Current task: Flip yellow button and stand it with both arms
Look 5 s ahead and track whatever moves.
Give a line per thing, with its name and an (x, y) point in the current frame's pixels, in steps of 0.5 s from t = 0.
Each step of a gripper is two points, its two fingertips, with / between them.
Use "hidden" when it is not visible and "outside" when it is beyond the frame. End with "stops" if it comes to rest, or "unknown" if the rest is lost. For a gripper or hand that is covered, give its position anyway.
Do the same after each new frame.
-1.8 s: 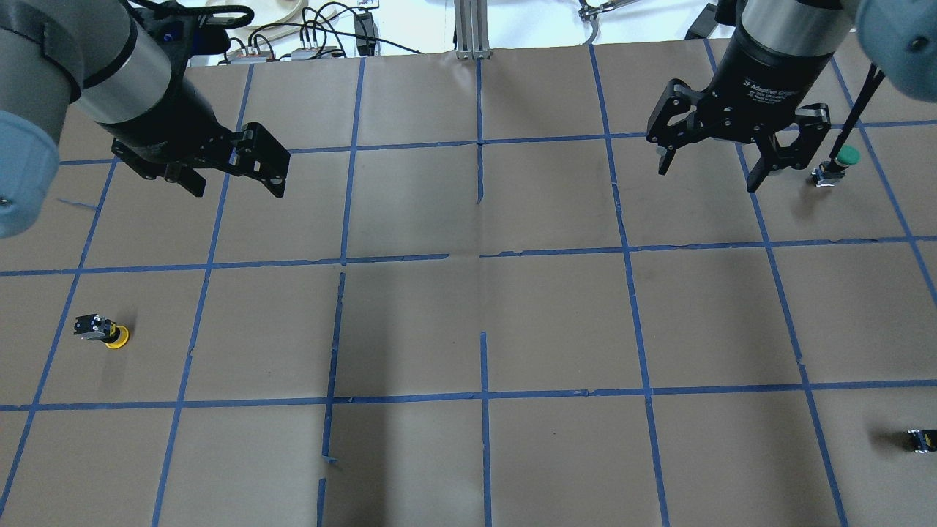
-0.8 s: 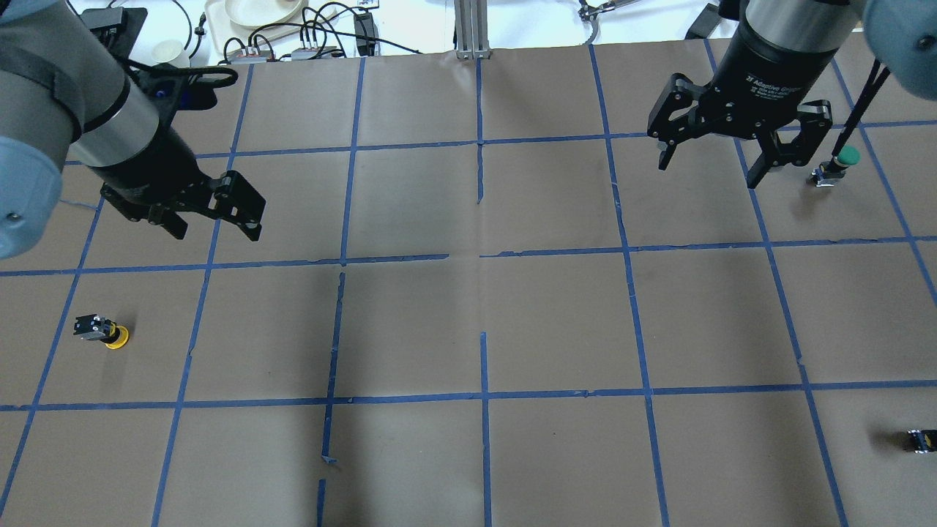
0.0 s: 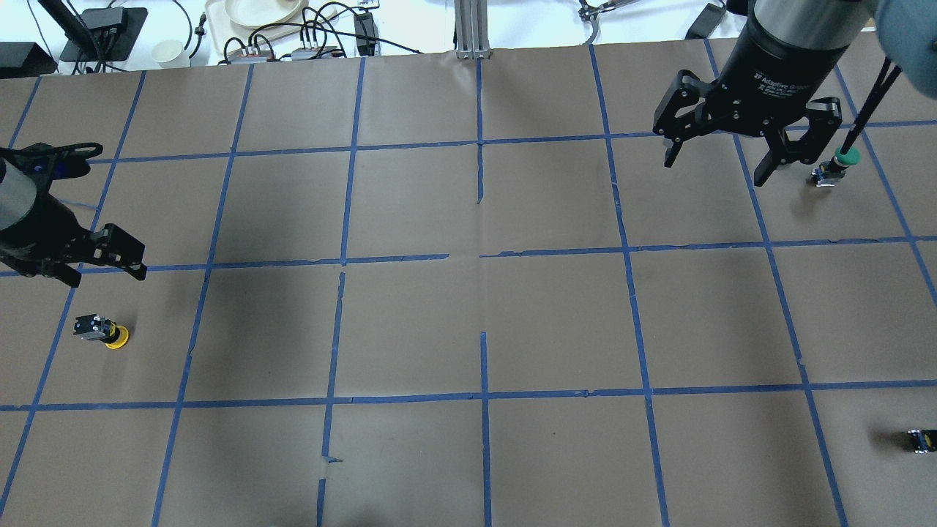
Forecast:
yellow push button: (101, 331) (101, 331) (101, 331) (101, 331) (101, 331) (101, 331) (105, 322) (186, 289) (268, 255) (349, 215) (430, 175)
robot's left gripper: (80, 279)/(142, 273) (57, 303)/(111, 297) (58, 317)/(109, 311) (65, 325)/(115, 320) (70, 329)/(118, 324) (85, 329)/(112, 326) (94, 307)/(116, 305) (148, 271)/(166, 270) (261, 256)/(273, 248) (384, 214)/(390, 198) (435, 175)/(438, 153)
robot's right gripper: (671, 163)/(754, 181) (668, 185)/(750, 201) (663, 210)/(744, 227) (666, 201)/(749, 220) (668, 210)/(752, 229) (667, 211)/(750, 230) (667, 211)/(750, 230) (668, 210)/(751, 229) (618, 186)/(691, 224) (567, 144)/(620, 208) (532, 124)/(572, 201)

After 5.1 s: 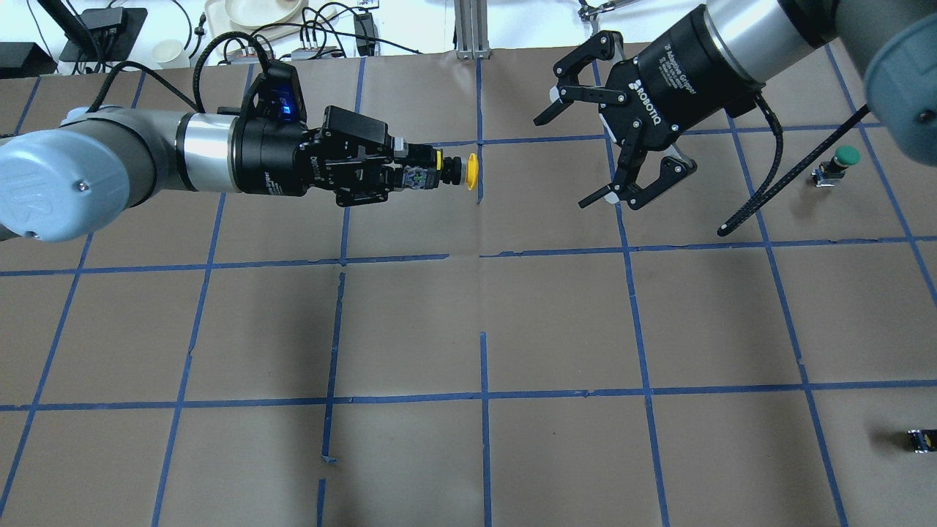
yellow push button: (441, 170) (455, 154) (458, 144) (460, 142) (463, 142) (463, 142) (463, 142) (464, 142) (501, 147) (560, 158) (678, 191)
robot's left gripper: (438, 173)/(440, 151) (451, 162)/(451, 139) (452, 152)/(451, 128) (455, 151)/(454, 127) (457, 152)/(457, 128) (457, 153)/(457, 129) (457, 152)/(457, 129) (454, 159)/(454, 124) (445, 169)/(443, 116) (429, 183)/(443, 135) (407, 184)/(444, 140)
robot's right gripper: (527, 121)/(565, 199) (502, 107)/(533, 189) (486, 92)/(509, 172) (471, 102)/(493, 180) (475, 112)/(492, 172) (480, 115)/(496, 172) (480, 129)/(489, 163) (481, 128)/(491, 163) (494, 126)/(505, 160) (567, 149)/(584, 179) (674, 213)/(701, 229)

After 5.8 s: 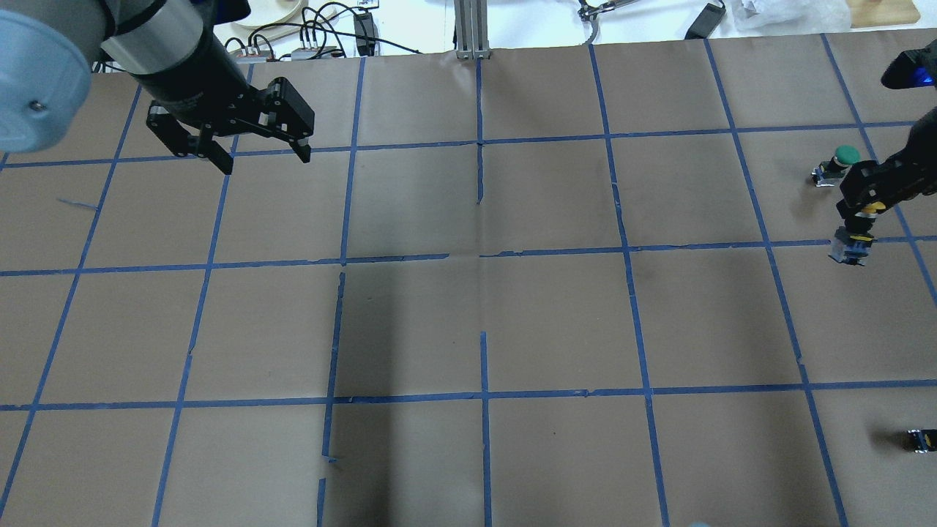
yellow push button: (855, 240) (897, 247) (901, 255) (897, 272) (892, 288) (884, 294) (879, 299) stops
robot's left gripper: (236, 169)/(307, 157) (196, 161)/(273, 153) (208, 162)/(285, 154) (214, 165)/(291, 158) stops
robot's right gripper: (844, 211)/(873, 207) (890, 220)/(914, 206) (898, 252)/(914, 233) (890, 269)/(903, 247) (894, 287)/(906, 266) (886, 294)/(895, 272) (881, 296)/(890, 275) (878, 304)/(891, 275) (901, 309)/(926, 266) (936, 284)/outside outside

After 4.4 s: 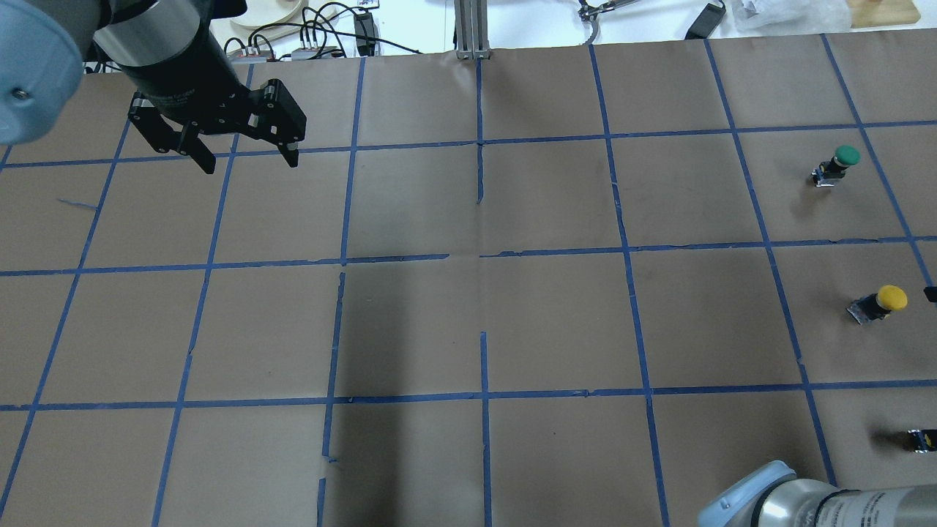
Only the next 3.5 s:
robot's right gripper: (932, 291)/outside outside (936, 221)/outside (863, 193)/outside (727, 191)/(809, 221) (661, 218)/(748, 234) (663, 227)/(749, 238) (677, 220)/(764, 234)

